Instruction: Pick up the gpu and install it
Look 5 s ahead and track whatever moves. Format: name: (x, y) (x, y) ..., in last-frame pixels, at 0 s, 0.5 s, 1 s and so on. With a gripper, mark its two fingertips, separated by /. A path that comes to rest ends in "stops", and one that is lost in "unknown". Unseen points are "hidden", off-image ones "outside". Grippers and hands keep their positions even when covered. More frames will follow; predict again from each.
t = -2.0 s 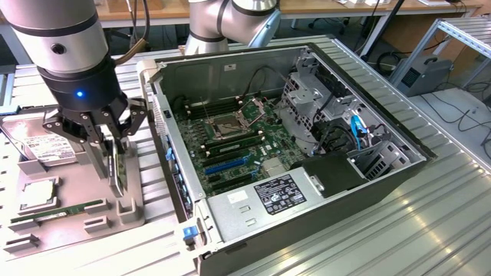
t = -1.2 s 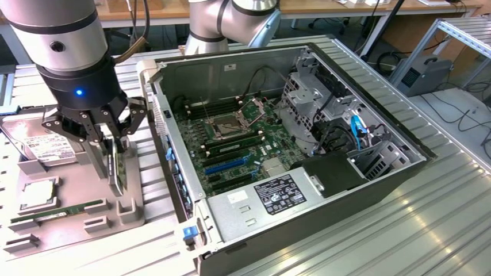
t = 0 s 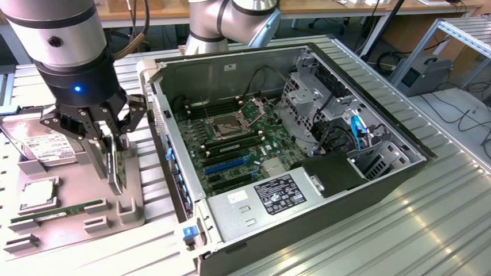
graphics card: (115, 163) (115, 162) (115, 161) (114, 160) (114, 158) (112, 154) (109, 149) (108, 144) stops
gripper: (120, 147)/(108, 149) (119, 146)/(108, 148) (119, 146)/(108, 148) (119, 145)/(107, 147) (118, 144)/(107, 146) (117, 139)/(105, 141) (115, 134)/(103, 136) (113, 129)/(101, 131) stops

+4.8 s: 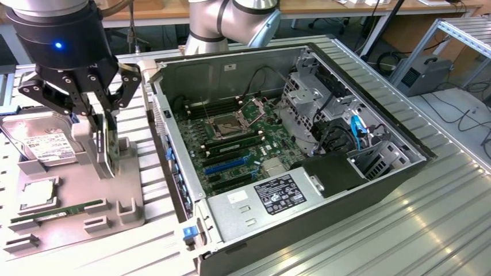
graphics card: (107, 142) (106, 141) (106, 140) (106, 138) (105, 137) (105, 136) (105, 135) (104, 134) stops
gripper: (112, 126)/(100, 128) (112, 125)/(99, 127) (111, 124)/(99, 126) (111, 123)/(98, 125) (111, 122)/(98, 124) (110, 121)/(97, 123) (110, 120)/(97, 122) (109, 119)/(96, 120) stops

